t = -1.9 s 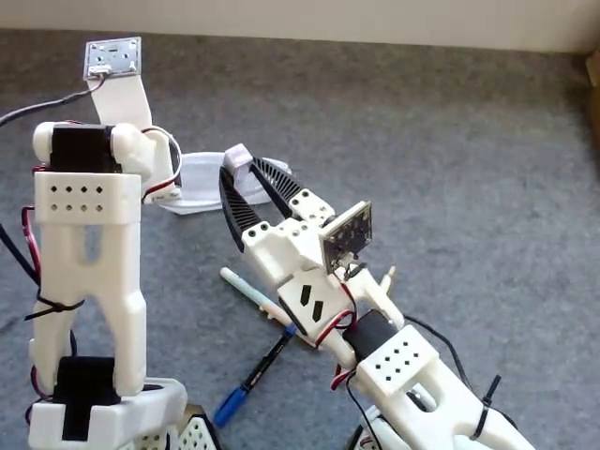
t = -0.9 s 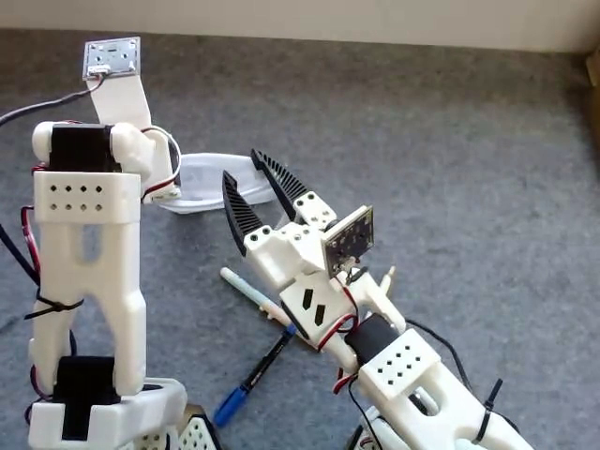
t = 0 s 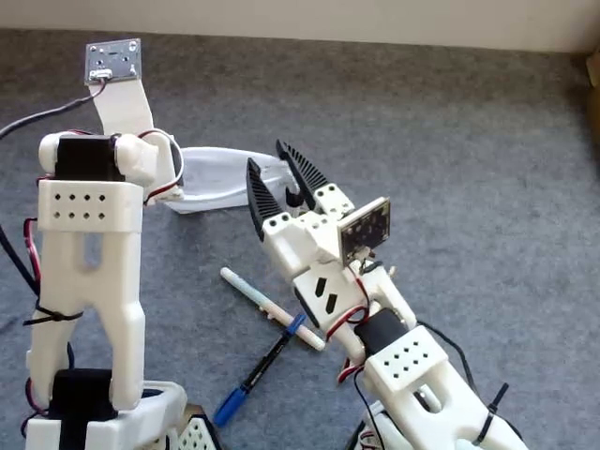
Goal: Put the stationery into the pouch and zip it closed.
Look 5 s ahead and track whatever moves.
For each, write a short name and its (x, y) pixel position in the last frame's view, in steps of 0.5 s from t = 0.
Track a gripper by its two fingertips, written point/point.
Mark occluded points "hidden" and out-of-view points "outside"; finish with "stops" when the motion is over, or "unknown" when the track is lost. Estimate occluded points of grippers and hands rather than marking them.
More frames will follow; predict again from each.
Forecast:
translucent white zip pouch: (217, 179) (213, 177) (213, 177) (213, 177) (203, 176) (191, 175) (183, 172) stops
green and white glue stick: hidden (301, 249) (301, 249) (301, 249) (301, 249) (301, 249) (301, 249) (301, 249) (302, 252) (304, 258) (316, 240)
left gripper: (162, 199)/(154, 201) (158, 198)/(150, 200) (158, 198)/(150, 200) (158, 198)/(150, 200) (149, 197)/(140, 200) (136, 197)/(128, 200) (131, 197)/(122, 200) stops
right gripper: (250, 159)/(279, 143) (296, 146)/(324, 139) (303, 147)/(331, 145) (300, 167)/(328, 165) (298, 184)/(325, 182) (296, 202)/(323, 199) (292, 219)/(318, 216) (293, 229)/(315, 228) (296, 233)/(312, 233) (296, 240)/(313, 240) (310, 220)/(327, 221)

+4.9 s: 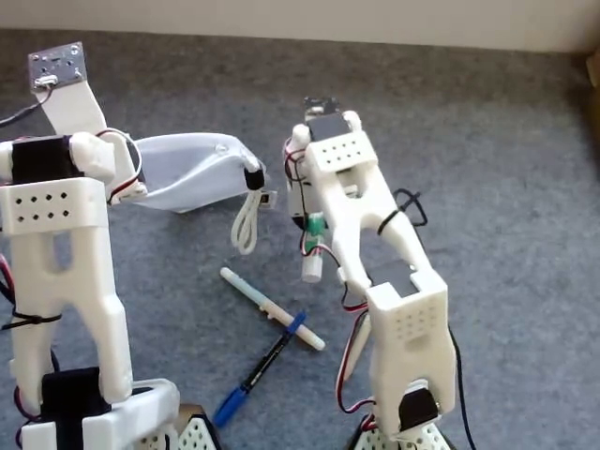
translucent white zip pouch: (184, 172) (190, 174) (190, 174) (196, 176) (196, 176) (197, 176) (202, 177) stops
green and white glue stick: (315, 244) (322, 224) (325, 214) (324, 220) (322, 233) (316, 236) (280, 219) (237, 182) (214, 155) (213, 159) (217, 175)
left gripper: (130, 197)/(122, 200) (137, 198)/(128, 201) (137, 198)/(128, 201) (142, 199)/(134, 201) (142, 199)/(134, 201) (143, 199)/(135, 201) (150, 199)/(142, 201) stops
right gripper: (308, 225)/(325, 225) (315, 202)/(333, 203) (318, 194)/(337, 195) (317, 195)/(337, 196) (314, 205)/(335, 206) (306, 201)/(328, 201) (266, 183)/(294, 178) (223, 147)/(255, 136) (199, 125)/(232, 112) (197, 145)/(225, 129) (200, 169)/(225, 150)

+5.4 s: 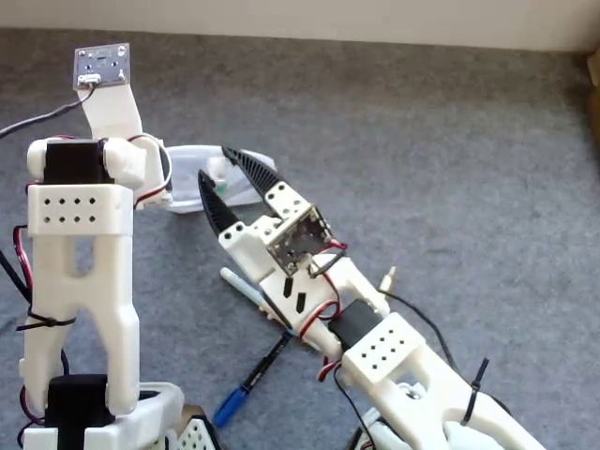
green and white glue stick: (217, 178) (207, 181) (202, 183) stops
cream click pen: (368, 325) (368, 325) (368, 325) (368, 325) (368, 325) (368, 325) (368, 325) (371, 326) (369, 325) (365, 317) (362, 306)
right gripper: (201, 172)/(224, 148) (201, 179)/(235, 147) (232, 188)/(270, 159) (269, 197)/(311, 174) (327, 235)/(365, 228) (360, 269)/(394, 270) (367, 283)/(398, 288) (370, 290)/(395, 296) (372, 294)/(390, 299) (371, 287)/(384, 292) (366, 274)/(380, 279)

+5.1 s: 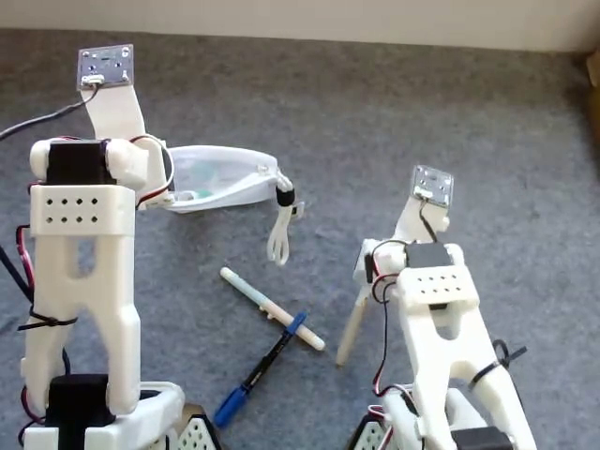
cream click pen: (361, 304) (354, 286) (338, 275) (316, 267) (295, 253) (275, 220) (260, 172) (256, 132) (253, 133) (226, 165) (208, 188)
right gripper: (366, 272)/(379, 277) (359, 251)/(373, 255) (338, 237)/(353, 238) (311, 228)/(327, 225) (285, 216)/(302, 211) (264, 189)/(282, 181) (254, 146)/(275, 138) (254, 108)/(280, 101) (252, 109)/(277, 103) (218, 154)/(240, 142) (194, 188)/(211, 171)

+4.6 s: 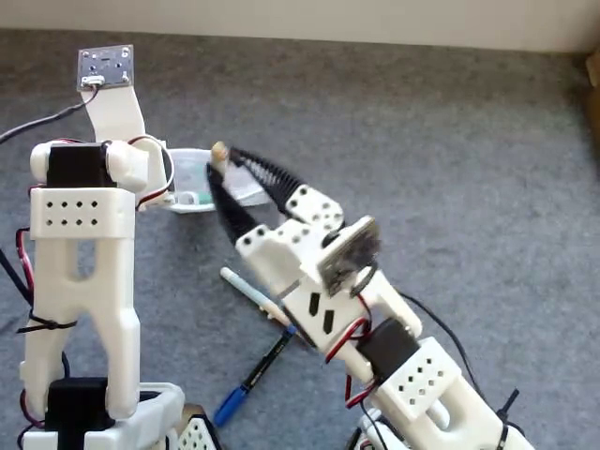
right gripper: (210, 165)/(231, 151) (195, 190)/(212, 172) (205, 207)/(221, 186) (237, 256)/(251, 237) (263, 292)/(277, 277) (273, 306)/(291, 295) (273, 311)/(299, 298) (277, 317)/(304, 307) (282, 322)/(308, 318) (284, 324)/(308, 322) (287, 323)/(302, 324)

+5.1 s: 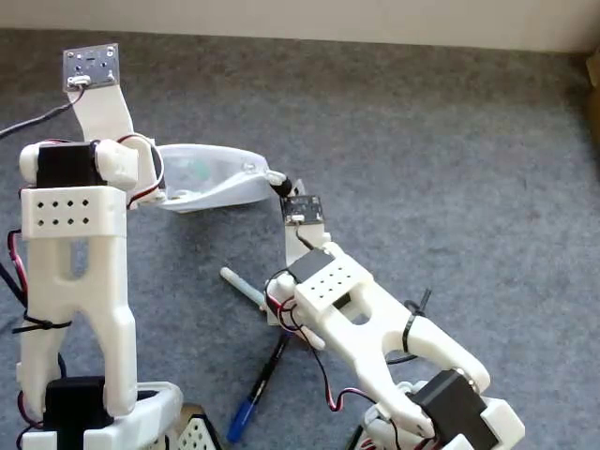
blue and black marker: (264, 378) (277, 369) (290, 360) (298, 340) (295, 301) (284, 256) (267, 247) (253, 232) (244, 207) (240, 185) (238, 172)
right gripper: (288, 323)/(301, 324) (297, 314)/(310, 316) (306, 305)/(319, 307) (311, 288)/(324, 289) (306, 257)/(319, 256) (294, 223)/(307, 218) (274, 207)/(287, 200) (259, 187)/(272, 178) (251, 157)/(264, 148) (242, 124)/(256, 114) (236, 103)/(251, 94)

